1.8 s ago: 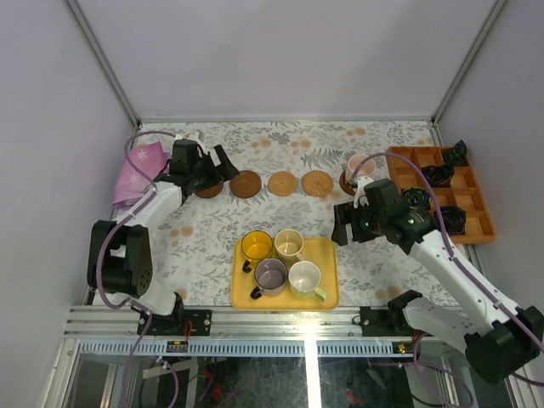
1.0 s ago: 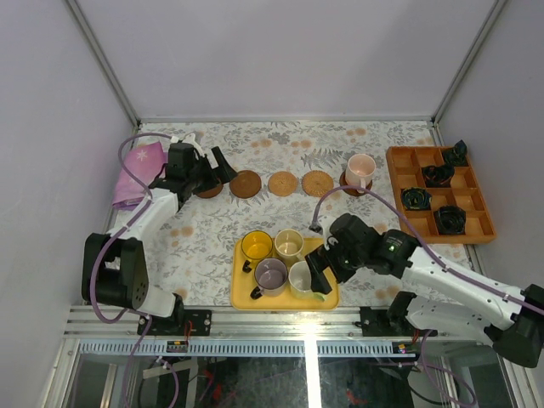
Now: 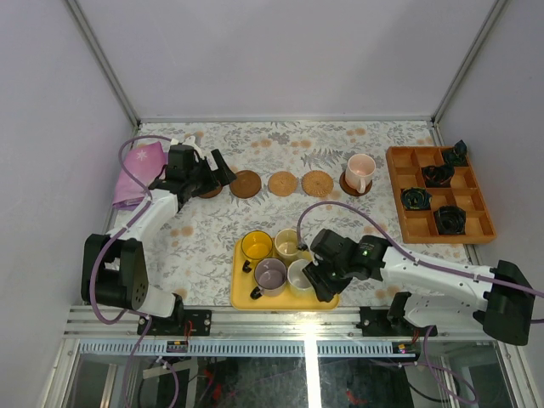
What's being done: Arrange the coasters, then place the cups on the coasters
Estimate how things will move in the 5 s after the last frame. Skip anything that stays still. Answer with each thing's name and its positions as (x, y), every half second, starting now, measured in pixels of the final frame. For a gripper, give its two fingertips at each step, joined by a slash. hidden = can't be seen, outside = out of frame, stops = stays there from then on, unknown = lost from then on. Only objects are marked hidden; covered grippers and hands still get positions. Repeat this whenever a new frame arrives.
light green mug: (304, 279) (312, 272) (319, 266) (324, 256) hidden (323, 171) stops
robot's right gripper: (319, 298)/(328, 288) (321, 295)/(323, 293) (335, 290)/(338, 287) (340, 268)/(343, 266) (333, 227)/(337, 225) (328, 192)/(331, 191) (325, 194)/(328, 193) stops

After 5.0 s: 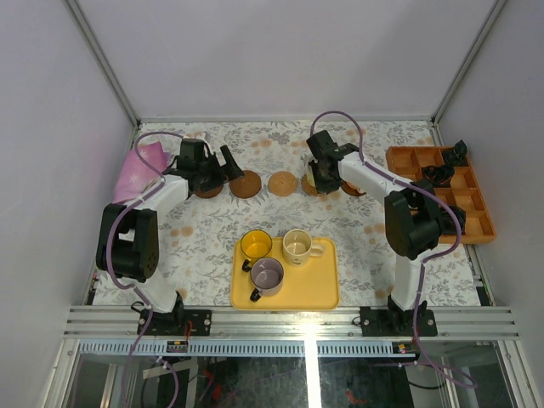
cream mug: (298, 247) (298, 247) (298, 247) (298, 247) (298, 247) (298, 247) (298, 247) (298, 247) (294, 246) (290, 243) (286, 222)
robot's right gripper: (323, 193)/(326, 192) (323, 193)/(326, 193) (323, 195)/(326, 195) (317, 196)/(333, 194) (317, 193)/(334, 190) (325, 214)/(341, 207) (313, 252)/(327, 237) (309, 257)/(322, 242) (308, 257)/(314, 249) (304, 257)/(304, 256) (302, 245)/(304, 243)

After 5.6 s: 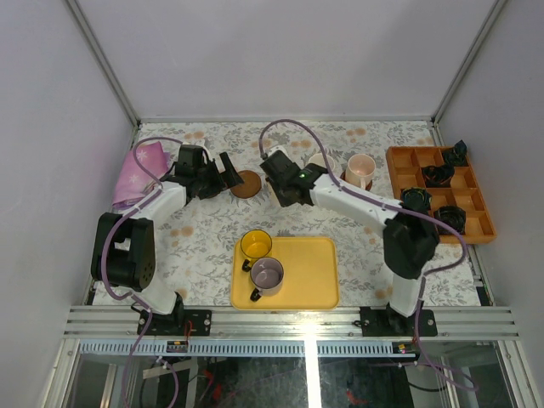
robot's right gripper: (287, 198)/(290, 196) (280, 189)/(283, 188) (278, 189)/(281, 188) (283, 187)/(286, 186) stops

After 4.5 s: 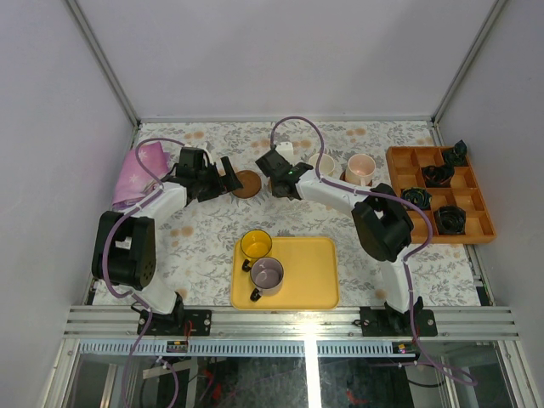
robot's left gripper: (218, 194)/(242, 186) (218, 194)/(242, 186) (218, 194)/(242, 186) (218, 194)/(242, 186) (218, 194)/(241, 186) (226, 204)/(251, 199) (231, 239)/(258, 234) (232, 255)/(259, 252) (231, 258)/(252, 254) (234, 262)/(250, 260) (239, 269)/(252, 268)
robot's right gripper: (283, 189)/(286, 189) (283, 191)/(286, 190) (280, 190)/(288, 189) (276, 189)/(292, 188) (280, 185)/(296, 183) (286, 184)/(305, 182) stops

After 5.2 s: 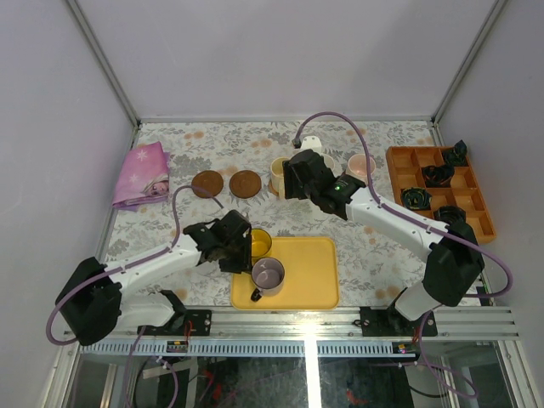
yellow mug with black handle: (256, 247) (256, 244) (253, 229) (250, 215) (246, 186) (242, 170) stops
robot's left gripper: (242, 271)/(251, 271) (249, 271)/(252, 271) (245, 266)/(248, 266) (243, 242)/(246, 243) (235, 209)/(238, 209) (240, 195)/(243, 194) (238, 195)/(241, 195) (236, 197)/(239, 197) (237, 199)/(240, 199) (238, 199)/(241, 199) (233, 198)/(247, 198)
robot's right gripper: (288, 186)/(307, 183) (287, 188)/(306, 185) (286, 189)/(305, 186) (286, 191)/(304, 188) (310, 193)/(328, 191) (327, 191)/(345, 191) (331, 189)/(349, 189) (329, 190)/(348, 190) stops

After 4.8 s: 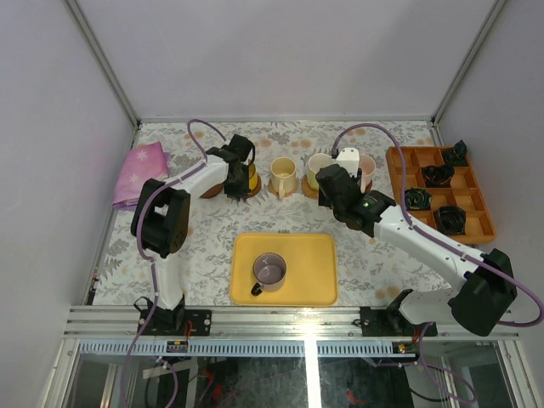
robot's left gripper: (238, 199)/(241, 199) (232, 198)/(247, 197) (230, 197)/(244, 196) (228, 198)/(242, 197) (230, 199)/(246, 197) (234, 194)/(250, 191) (230, 193)/(246, 189) (225, 194)/(241, 190) (228, 195)/(249, 190) (236, 215)/(265, 216) (234, 245)/(263, 250)
robot's right gripper: (327, 191)/(346, 191) (326, 191)/(344, 191) (326, 193)/(344, 193) (325, 193)/(344, 193) (325, 195)/(343, 195) (324, 195)/(342, 195) (323, 195)/(341, 195) (322, 196)/(340, 196) (320, 197)/(338, 197) (319, 198)/(338, 197) (313, 202)/(336, 201)

